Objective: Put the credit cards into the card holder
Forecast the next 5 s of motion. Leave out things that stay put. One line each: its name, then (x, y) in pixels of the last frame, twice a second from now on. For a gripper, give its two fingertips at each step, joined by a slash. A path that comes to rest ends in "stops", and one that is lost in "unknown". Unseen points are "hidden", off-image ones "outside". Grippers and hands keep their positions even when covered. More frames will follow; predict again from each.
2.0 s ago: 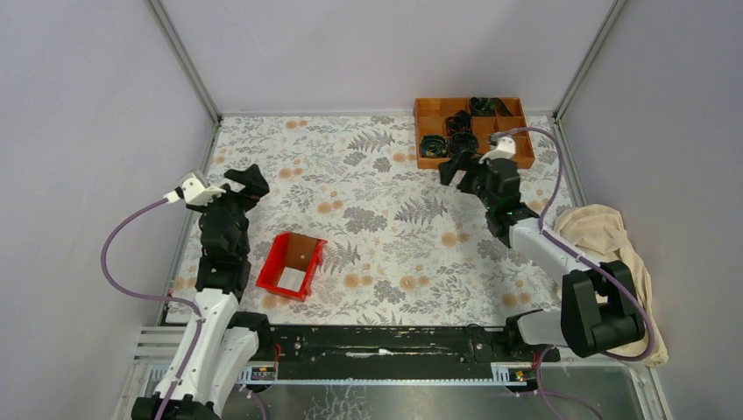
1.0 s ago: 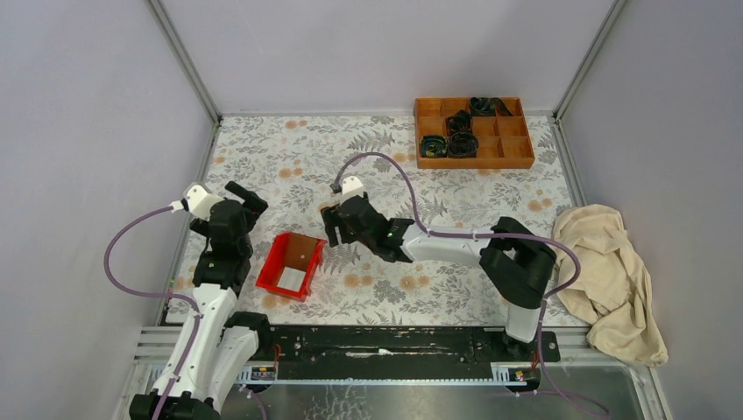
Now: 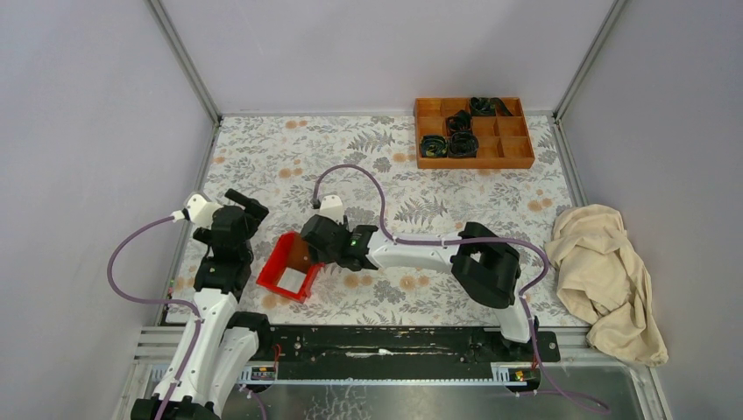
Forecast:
red plastic bin: (290, 267) (299, 276) (306, 269) (338, 248) (342, 228) stops
brown leather card holder: (302, 254) (302, 263) (310, 257) (346, 237) (351, 225) stops
white credit cards: (291, 280) (307, 288) (316, 282) (342, 260) (337, 243) (334, 240) (331, 238) stops
robot's left gripper: (233, 224)/(253, 200) (234, 224)/(254, 200) (241, 223)/(262, 200) (262, 218)/(283, 199) (286, 218)/(309, 206) (299, 228)/(323, 219) (307, 235)/(331, 226) (305, 231)/(328, 221) (294, 231)/(315, 218) (293, 239)/(312, 225) (291, 238)/(310, 223)
robot's right gripper: (314, 252)/(333, 247) (319, 252)/(323, 252) (329, 246)/(332, 246) (366, 228)/(369, 229) (374, 223)/(376, 225) (378, 231)/(380, 234) (368, 227)/(371, 232) (364, 223)/(372, 230) (362, 208)/(392, 212) (370, 195)/(397, 193) (357, 218)/(379, 216)

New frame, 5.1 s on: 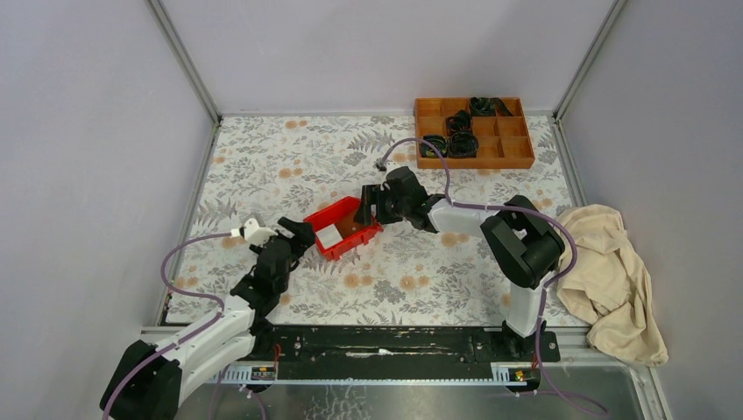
brown leather card holder: (351, 224) (351, 224) (351, 224) (351, 224) (350, 224) (351, 217) (362, 204) (390, 204) (418, 231) (420, 238) (420, 241)
robot's left gripper: (291, 237)/(310, 223) (292, 238)/(311, 224) (293, 237)/(312, 223) (294, 234)/(312, 221) (295, 234)/(313, 222) (290, 217)/(309, 202) (286, 219)/(304, 203) (284, 234)/(300, 219) (287, 240)/(292, 234) (294, 248)/(296, 245) (305, 235)/(308, 231)
robot's right gripper: (356, 218)/(375, 216) (359, 218)/(374, 216) (362, 214)/(374, 212) (361, 218)/(374, 215) (363, 218)/(364, 218) (364, 211)/(364, 211) (372, 195)/(372, 195) (407, 200)/(407, 200) (431, 228)/(431, 228) (434, 237)/(436, 237) (434, 244)/(442, 246)

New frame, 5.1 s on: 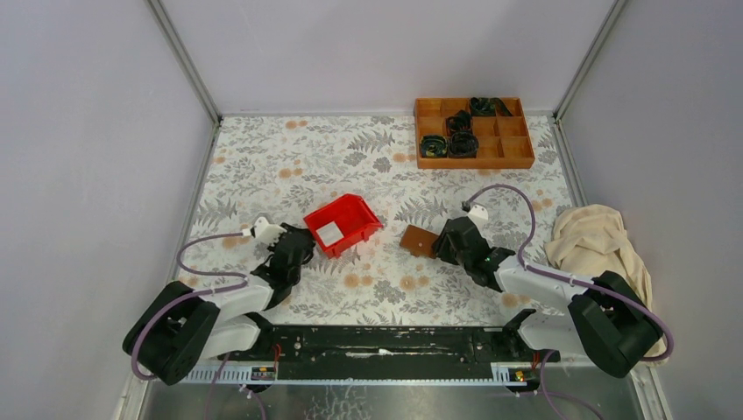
red plastic bin: (342, 225) (357, 217) (364, 216) (370, 217) (370, 217) (369, 214) (368, 209) stops
white credit cards: (330, 233) (342, 224) (348, 221) (353, 218) (353, 218) (352, 213) (351, 204) (349, 198) hidden hidden (352, 198)
robot's left gripper: (306, 232)/(309, 229) (312, 209)/(316, 205) (330, 192)/(334, 189) (342, 172)/(346, 168) (323, 169)/(330, 163) (321, 194)/(328, 186) (315, 204)/(323, 195) (308, 207)/(315, 198) (308, 211)/(315, 202) (316, 216)/(325, 209) (330, 232)/(339, 226)
robot's right gripper: (434, 244)/(442, 247) (433, 243)/(447, 246) (413, 213)/(424, 215) (399, 221)/(414, 217) (392, 236)/(409, 225) (385, 237)/(399, 224) (375, 228)/(380, 223) (354, 218)/(358, 215) (338, 214)/(349, 208) (367, 227)/(387, 216) (401, 258)/(421, 246)

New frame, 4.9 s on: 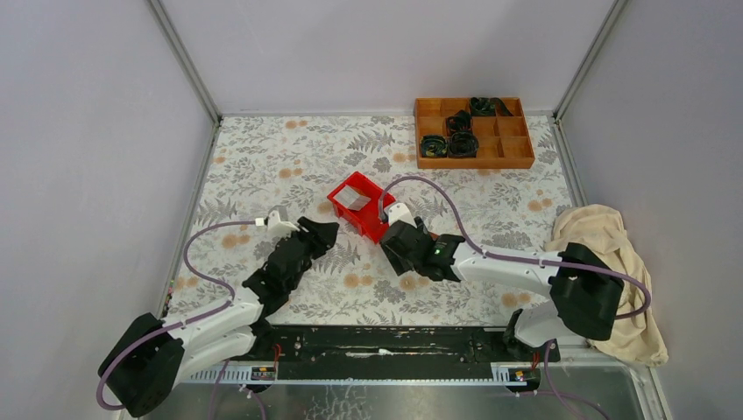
brown leather card holder: (421, 242) (421, 242) (421, 240) (421, 237) (412, 242) (404, 247) (400, 250) (409, 249) (415, 245) (418, 243) (423, 239)
robot's left gripper: (327, 229)/(337, 223) (332, 237)/(342, 231) (333, 240)/(343, 234) (332, 241)/(343, 235) (332, 241)/(342, 236) (335, 240)/(346, 236) (345, 243)/(356, 242) (366, 251)/(378, 252) (389, 251)/(401, 254) (395, 250)/(408, 252) (396, 244)/(409, 246)
robot's right gripper: (398, 258)/(418, 245) (408, 259)/(427, 246) (408, 250)/(424, 238) (415, 244)/(422, 238) (416, 234)/(416, 234) (405, 229)/(405, 229) (404, 237)/(404, 237) (416, 235)/(416, 235) (431, 229)/(431, 229) (437, 229)/(437, 229) (444, 234)/(444, 234)

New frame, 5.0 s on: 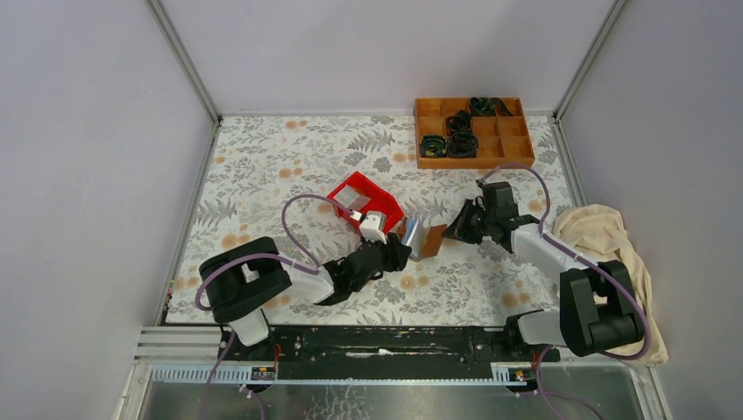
robot's right gripper: (444, 233)/(444, 233) (447, 238)/(447, 238) (447, 239)/(447, 239) (448, 239)/(448, 239) (448, 239)/(448, 239) (450, 242)/(450, 242) (459, 240)/(465, 242) (449, 215)/(458, 217) (420, 225)/(440, 223) (406, 228)/(428, 225) (404, 241)/(426, 236)

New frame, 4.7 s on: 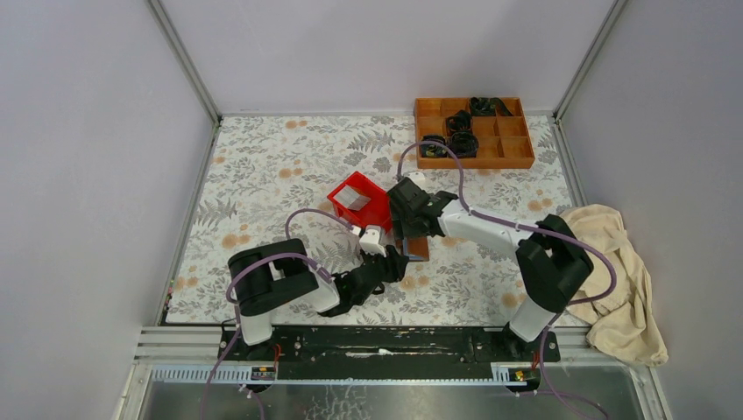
brown leather card holder: (412, 242) (414, 244) (421, 242) (428, 240) (439, 244) (435, 247) (415, 256) (408, 257) (410, 253) (413, 254) (419, 254)
robot's left gripper: (394, 253)/(406, 255) (395, 253)/(407, 255) (395, 253)/(407, 255) (395, 253)/(407, 255) (395, 253)/(407, 255) (393, 254)/(406, 255) (388, 245)/(401, 247) (388, 249)/(401, 251) (400, 251)/(411, 255) (403, 256)/(415, 260) (411, 255)/(422, 258)
robot's right gripper: (402, 233)/(424, 229) (405, 240)/(426, 235) (417, 237)/(426, 234) (425, 233)/(426, 232) (436, 236)/(437, 236) (436, 238)/(437, 238) (414, 241)/(414, 241) (420, 249)/(421, 249) (427, 250)/(427, 250) (428, 252)/(428, 252) (436, 253)/(437, 253)

